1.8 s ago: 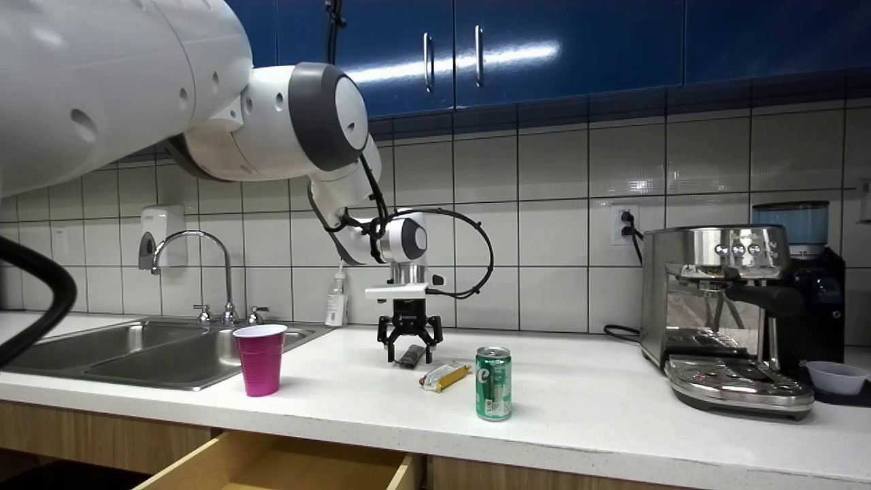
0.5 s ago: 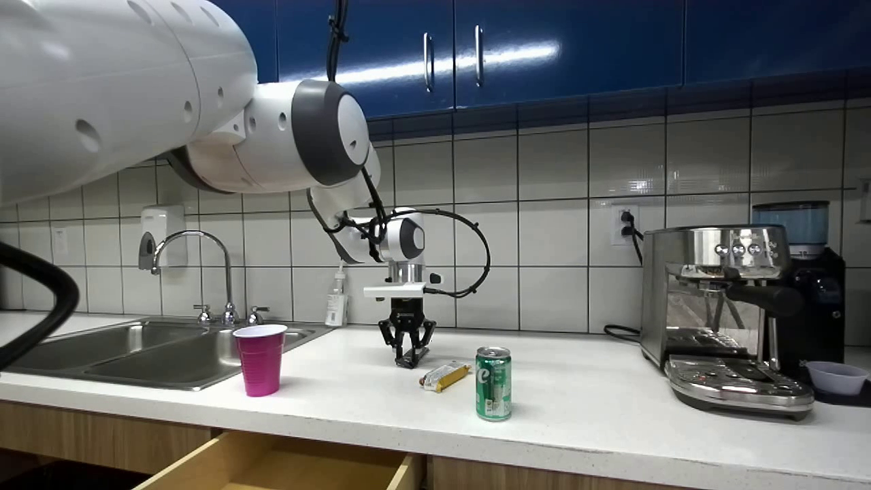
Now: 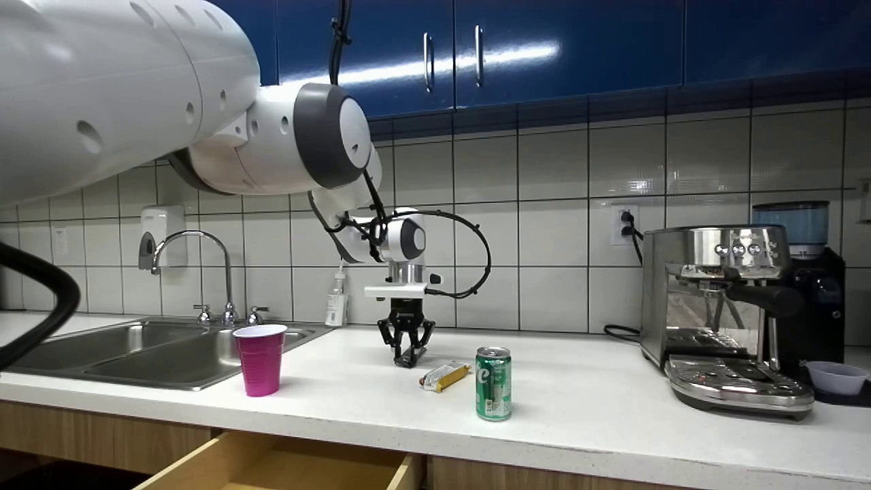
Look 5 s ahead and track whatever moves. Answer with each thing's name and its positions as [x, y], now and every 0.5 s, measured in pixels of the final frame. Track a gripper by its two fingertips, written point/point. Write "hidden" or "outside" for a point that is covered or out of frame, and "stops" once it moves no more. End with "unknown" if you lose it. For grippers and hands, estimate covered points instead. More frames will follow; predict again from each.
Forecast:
dark snack bar: [410, 355] [401, 342] [383, 340] [365, 353] [342, 368] [312, 385] [289, 407] [279, 434] [275, 462] [280, 482] [283, 486]
gripper: [413, 365]/[399, 364] [407, 353]/[392, 352] [389, 350]/[373, 349] [372, 364]/[353, 363] [349, 380]/[329, 379] [306, 398]/[286, 395] [269, 424]/[254, 419] [245, 459]/[238, 450] [234, 488]/[234, 476] outside outside

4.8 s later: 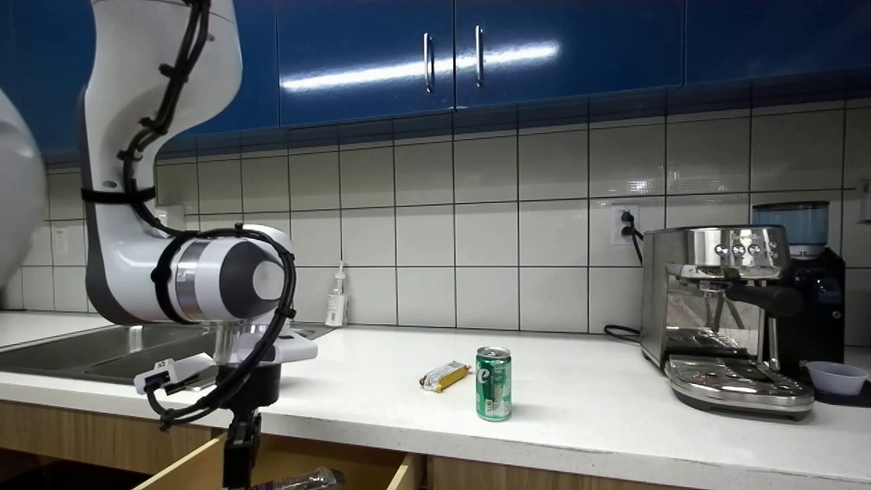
gripper: outside outside outside/[258, 476] [251, 487]/[253, 461] [264, 457]/[255, 436] [315, 420]/[296, 403] [363, 387]/[337, 375] [408, 376]/[377, 367] [434, 371]/[402, 364] [450, 369]/[418, 364] [463, 372]/[431, 369]

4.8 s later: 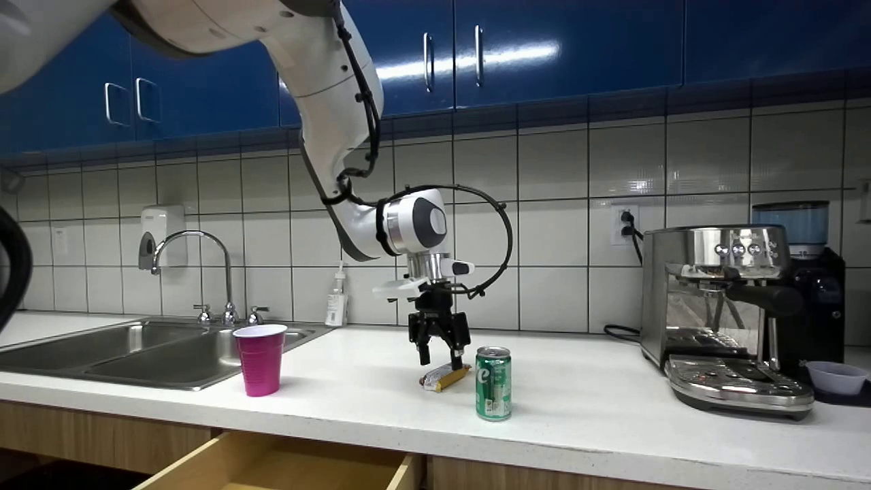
yellow and white snack bar: [445, 376] [445, 376] [448, 377] [449, 376] [445, 365] [418, 360] [383, 368] [341, 384] [292, 410] [253, 448] [250, 462]
gripper: [458, 370]/[426, 366] [466, 375]/[435, 371] [462, 379]/[443, 377] [460, 380]/[446, 378] [454, 368]/[440, 366] [429, 358]/[416, 357] [391, 371]/[378, 369] [348, 386]/[337, 383] [292, 414]/[285, 409] [255, 453]/[250, 447] [240, 478]/[238, 470]

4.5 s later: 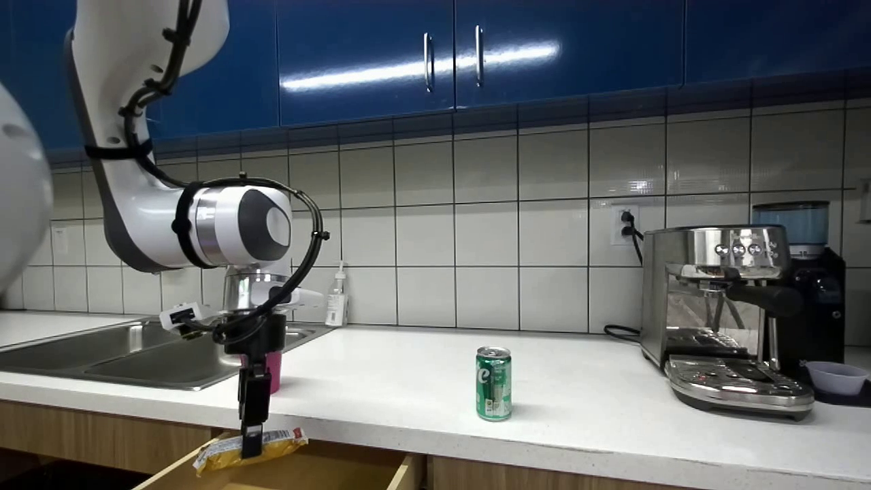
yellow and white snack bar: [250, 451] [250, 463] [249, 475] [249, 486] hidden hidden hidden hidden hidden hidden hidden
gripper: [254, 455]/[249, 448] [240, 480]/[237, 472] outside/[238, 486] outside outside/[244, 483] [251, 487]/[242, 474] [243, 488]/[229, 475] [240, 481]/[213, 473] [236, 475]/[196, 474] [210, 489]/[158, 488] outside

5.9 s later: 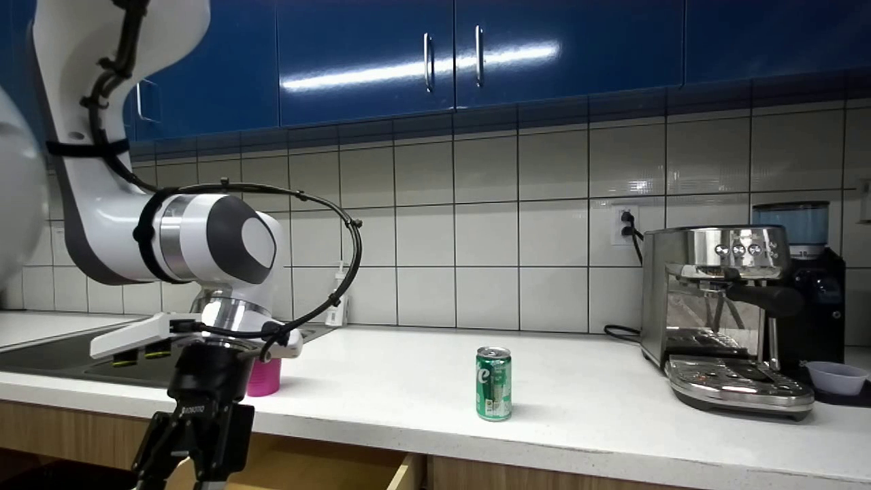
wooden drawer: [287, 472] [287, 472] [287, 472] [287, 472] [288, 472] [288, 471] [290, 469] [292, 469] [296, 467] [302, 466] [308, 464]
gripper: outside outside outside outside outside outside outside outside outside outside outside/[292, 487]

